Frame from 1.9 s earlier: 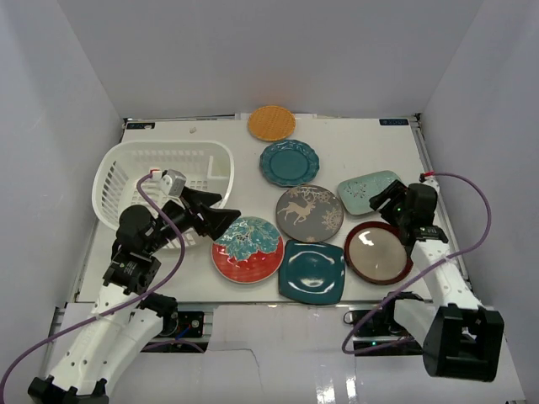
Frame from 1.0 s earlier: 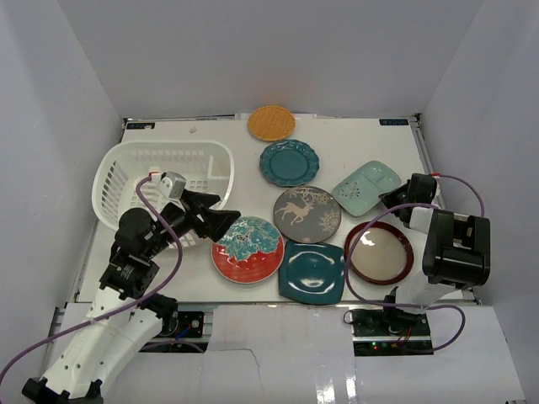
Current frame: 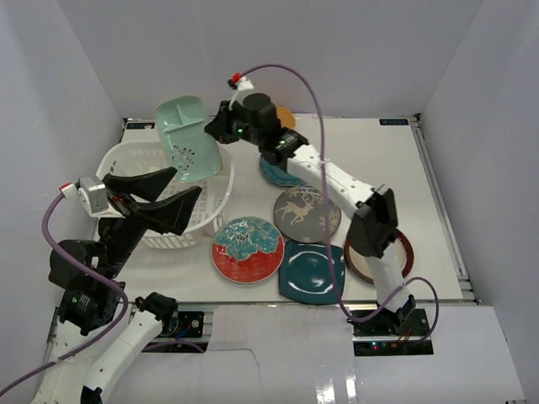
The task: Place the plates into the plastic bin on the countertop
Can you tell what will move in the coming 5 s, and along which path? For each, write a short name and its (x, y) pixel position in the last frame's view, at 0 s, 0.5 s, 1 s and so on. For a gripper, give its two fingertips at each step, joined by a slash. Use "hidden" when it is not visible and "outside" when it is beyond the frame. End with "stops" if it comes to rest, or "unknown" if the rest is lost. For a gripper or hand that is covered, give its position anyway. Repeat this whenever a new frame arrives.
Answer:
pale green rectangular plate: (189, 139) (177, 191) (180, 194) (180, 194) (180, 194) (180, 196) (180, 199) hidden hidden hidden hidden
grey reindeer plate: (307, 213) (307, 213) (307, 213) (307, 213) (307, 213) (311, 200) (243, 165) (189, 175) (176, 195) (187, 193) (190, 193)
white plastic bin: (163, 192) (163, 192) (164, 190) (164, 190) (164, 190) (164, 190) (164, 190) (164, 191) (163, 192) (171, 189) (174, 188)
robot's left gripper: (175, 167)/(199, 184) (182, 174)/(205, 186) (192, 208)/(212, 207) (220, 250)/(233, 246) (231, 216)/(248, 221) (228, 191)/(247, 203) (191, 171)/(216, 182) (140, 172)/(168, 176) (150, 172)/(178, 175) (153, 171)/(181, 174) (159, 171)/(187, 174)
robot's right gripper: (207, 128)/(207, 128) (188, 180)/(191, 179) (192, 167)/(204, 161) (334, 180)/(347, 182) (327, 206)/(336, 210) (333, 202)/(333, 202) (292, 148)/(293, 148) (190, 156)/(190, 156) (183, 178)/(196, 176) (200, 173)/(223, 163) (313, 163)/(332, 169)

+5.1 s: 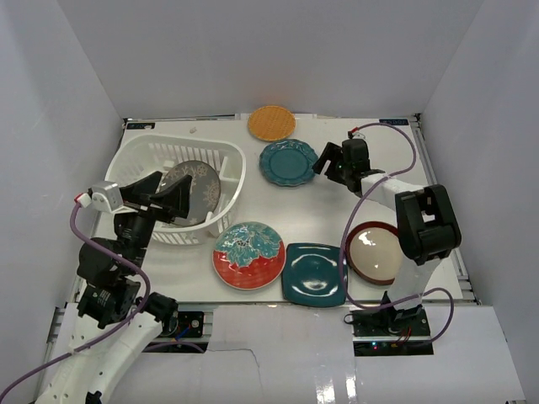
teal scalloped plate: (289, 162) (284, 162) (281, 143) (238, 158) (190, 191) (182, 204) stops
red plate with teal flower: (248, 256) (248, 256) (248, 256) (248, 256) (248, 256) (248, 256) (248, 256) (243, 264) (242, 265) (232, 240) (196, 181)
robot's right gripper: (313, 167)/(331, 174) (306, 170)/(306, 171) (330, 159)/(331, 159) (225, 144)/(225, 144) (201, 171)/(213, 167) (243, 174)/(254, 169) (269, 225)/(280, 220) (251, 243)/(254, 241) (249, 239)/(249, 239) (254, 221)/(255, 221) (208, 147)/(209, 146)

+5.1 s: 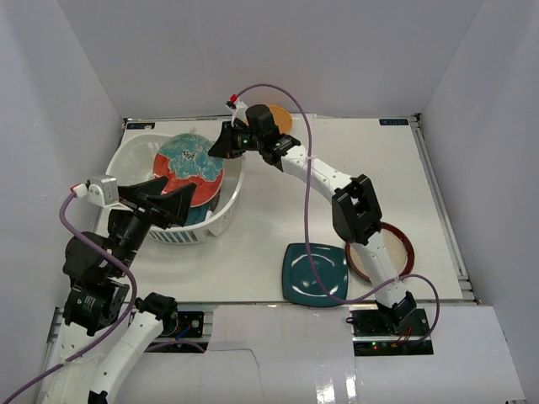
red plate with teal flower: (189, 170) (183, 187) (173, 202) stops
dark teal square plate: (315, 275) (315, 275) (315, 275) (315, 275) (315, 275) (316, 275) (308, 275) (309, 227) (225, 151) (191, 169) (184, 185)
robot's left gripper: (167, 176)/(193, 182) (201, 209)/(222, 216) (237, 240)/(250, 242) (264, 277)/(280, 278) (280, 286)/(294, 284) (288, 283)/(295, 281) (284, 281)/(284, 281) (280, 242)/(280, 242) (209, 163)/(209, 163) (175, 193)/(175, 193) (161, 205)/(172, 193)
robot's right gripper: (208, 152)/(209, 152) (189, 171)/(207, 164) (260, 142)/(275, 137) (308, 202)/(315, 199) (313, 212)/(319, 208) (313, 213)/(320, 210) (312, 213)/(320, 210) (329, 196)/(347, 192) (349, 188)/(367, 187) (336, 213)/(354, 213) (343, 224)/(362, 227)

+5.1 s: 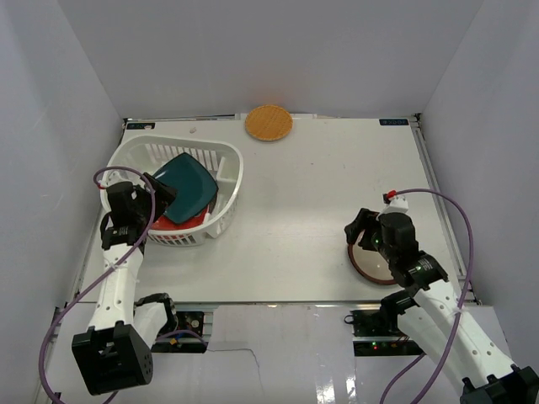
dark teal square plate: (183, 188) (181, 200) stops
beige plate with maroon rim: (382, 252) (382, 252) (353, 244) (333, 235) (323, 230) (319, 200) (297, 168) (244, 185) (191, 202) (186, 204) (186, 204)
robot's left gripper: (156, 208)/(173, 190) (168, 184)/(193, 174) (177, 181)/(204, 181) (191, 183)/(216, 189) (204, 186)/(226, 200) (202, 186)/(224, 200) (145, 187)/(174, 182) (135, 190)/(163, 181) (143, 188)/(171, 180) (153, 186)/(181, 179) (157, 185)/(185, 179)
robot's right gripper: (346, 228)/(366, 231) (356, 246)/(360, 248) (335, 231)/(335, 231) (330, 186)/(330, 186) (349, 235)/(359, 242) (354, 224)/(354, 224) (289, 143)/(289, 143) (212, 179)/(212, 179) (217, 158)/(231, 153) (290, 132)/(302, 140) (275, 124)/(280, 131)

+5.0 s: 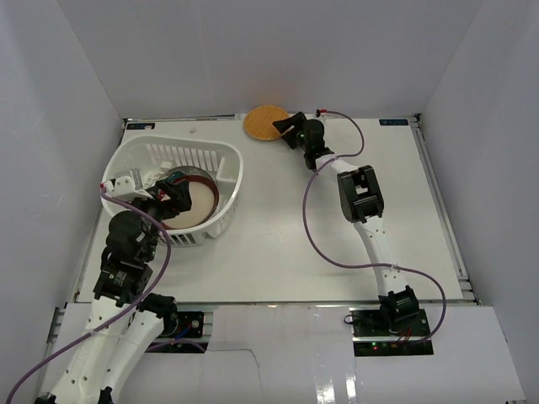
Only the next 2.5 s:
orange woven plate: (267, 123) (271, 118) (256, 132) (191, 182) (178, 195) (177, 194)
robot's left gripper: (157, 185)/(185, 179) (155, 183)/(183, 177) (159, 181)/(188, 181) (145, 185)/(175, 185) (147, 185)/(177, 185) (175, 181)/(201, 184)
robot's right gripper: (275, 123)/(282, 133) (290, 141)/(291, 142) (273, 125)/(273, 125) (207, 173)/(210, 172) (205, 175)/(227, 168) (274, 192)/(296, 177)

